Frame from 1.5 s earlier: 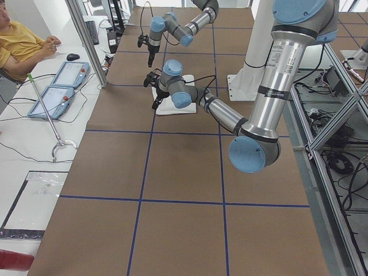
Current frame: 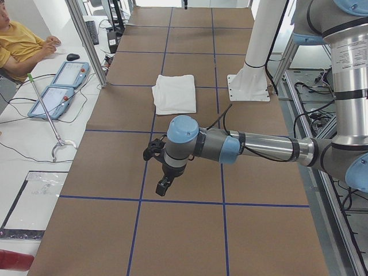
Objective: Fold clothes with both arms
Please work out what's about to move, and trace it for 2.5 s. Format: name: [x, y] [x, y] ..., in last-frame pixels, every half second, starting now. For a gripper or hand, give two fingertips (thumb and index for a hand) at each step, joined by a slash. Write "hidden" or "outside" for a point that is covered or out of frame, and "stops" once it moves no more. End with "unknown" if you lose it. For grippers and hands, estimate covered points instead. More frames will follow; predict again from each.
human hand (farther from the camera) on the right: [54, 41]/[60, 44] [54, 41]/[60, 43] [55, 40]/[61, 42] [60, 38]/[66, 37] [64, 35]/[71, 33] [68, 33]/[74, 29]
robot's left gripper: [162, 192]/[174, 176] [173, 197]/[181, 177] [178, 202]/[184, 181] stops

